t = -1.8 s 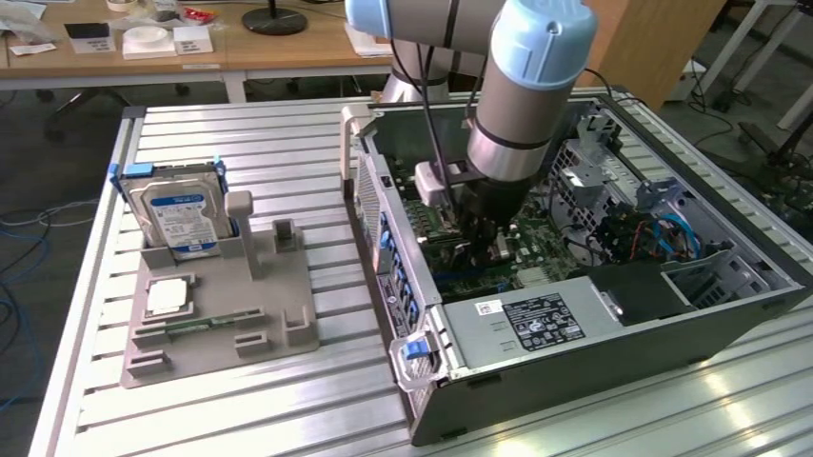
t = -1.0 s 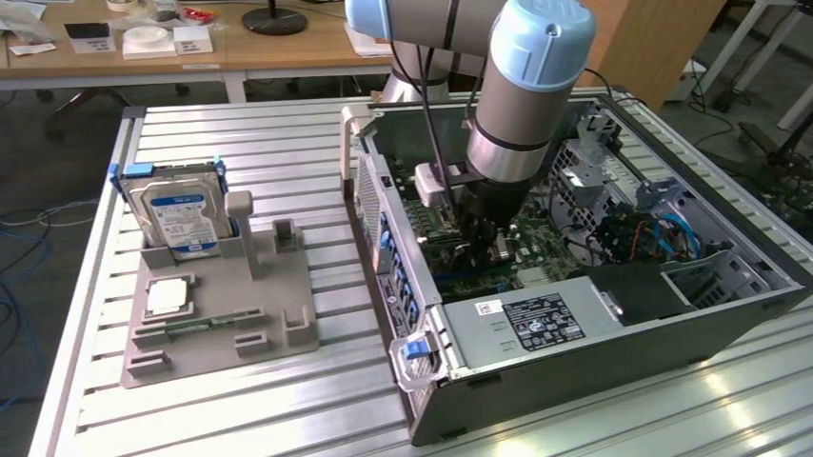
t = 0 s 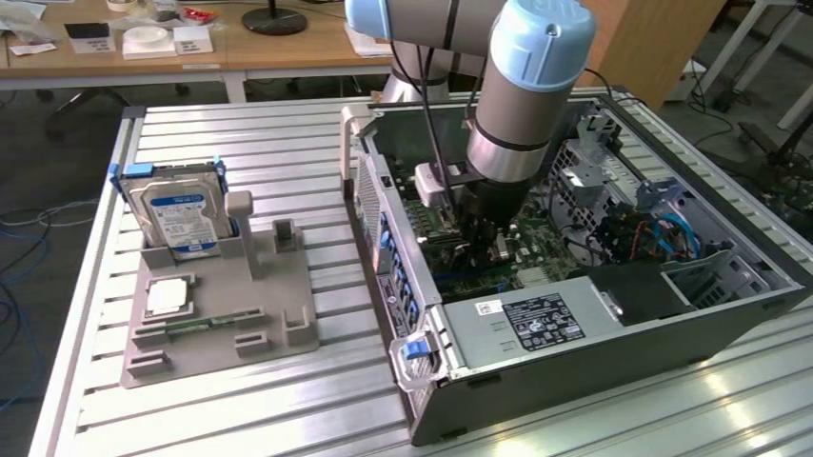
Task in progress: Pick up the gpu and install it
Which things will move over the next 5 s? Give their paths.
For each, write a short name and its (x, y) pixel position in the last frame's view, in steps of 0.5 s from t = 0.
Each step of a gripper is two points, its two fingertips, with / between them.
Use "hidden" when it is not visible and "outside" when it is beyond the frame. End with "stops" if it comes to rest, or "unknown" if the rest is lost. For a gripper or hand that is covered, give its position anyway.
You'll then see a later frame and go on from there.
gripper: (464, 259)/(469, 270) (464, 259)/(469, 270) (463, 262)/(468, 272) (463, 262)/(468, 272) (463, 261)/(468, 272) (462, 260)/(469, 274) (463, 258)/(469, 273) (465, 251)/(472, 267) (468, 243)/(475, 258) (472, 234)/(479, 250) (472, 232)/(479, 247)

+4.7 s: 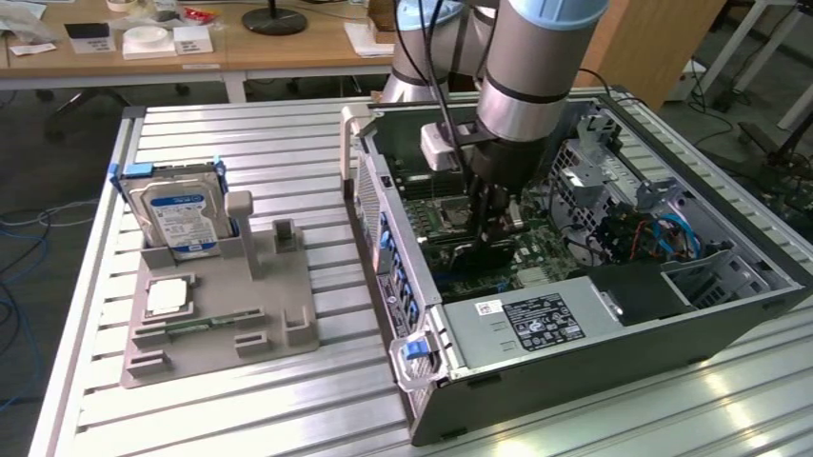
gripper: (472, 232)/(480, 248) (473, 235)/(478, 245) (476, 240)/(476, 240) (476, 240)/(476, 240) (476, 240)/(476, 240) (476, 240)/(476, 240) (474, 240)/(474, 240) (472, 240)/(472, 240) (468, 240)/(468, 240) (463, 240)/(463, 240) (459, 242)/(459, 242)

